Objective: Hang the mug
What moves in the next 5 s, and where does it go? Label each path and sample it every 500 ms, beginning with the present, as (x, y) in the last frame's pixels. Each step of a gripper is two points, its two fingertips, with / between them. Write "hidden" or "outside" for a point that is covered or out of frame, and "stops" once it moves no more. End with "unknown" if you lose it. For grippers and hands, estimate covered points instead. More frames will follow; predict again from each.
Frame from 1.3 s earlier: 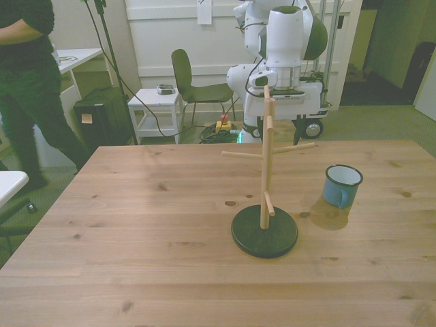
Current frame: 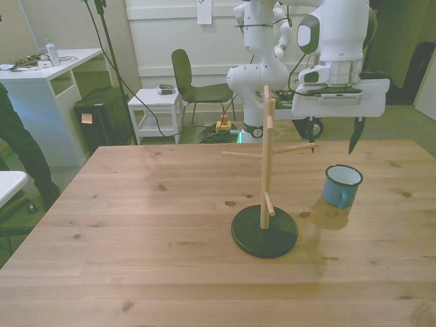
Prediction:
blue enamel mug: (342, 187) (342, 187) (342, 187) (342, 187) (342, 187) (342, 187) (341, 186) (334, 180) (317, 163) (315, 146) (322, 141)
gripper: (314, 152)/(347, 154) (345, 162)/(381, 165) (350, 176)/(386, 180) (350, 184)/(385, 189) (350, 186)/(385, 192) (350, 188)/(375, 192) (348, 187)/(362, 189) (348, 187)/(348, 187) (330, 166)/(330, 166) (325, 149)/(325, 149) (339, 141)/(339, 141)

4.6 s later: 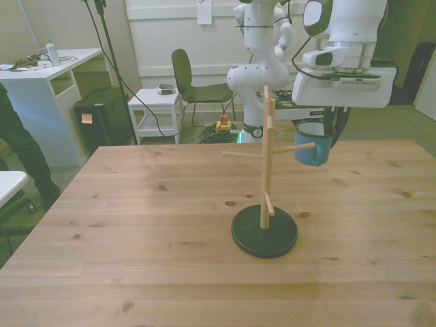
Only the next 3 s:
blue enamel mug: (314, 142) (324, 140) (328, 138) (315, 136) (296, 133) (295, 155) (290, 163)
gripper: (328, 147)/(328, 147) (341, 142)/(341, 142) (345, 143)/(345, 143) (334, 143)/(334, 143) (311, 138)/(311, 138) (307, 139)/(307, 139) (325, 135)/(341, 135)

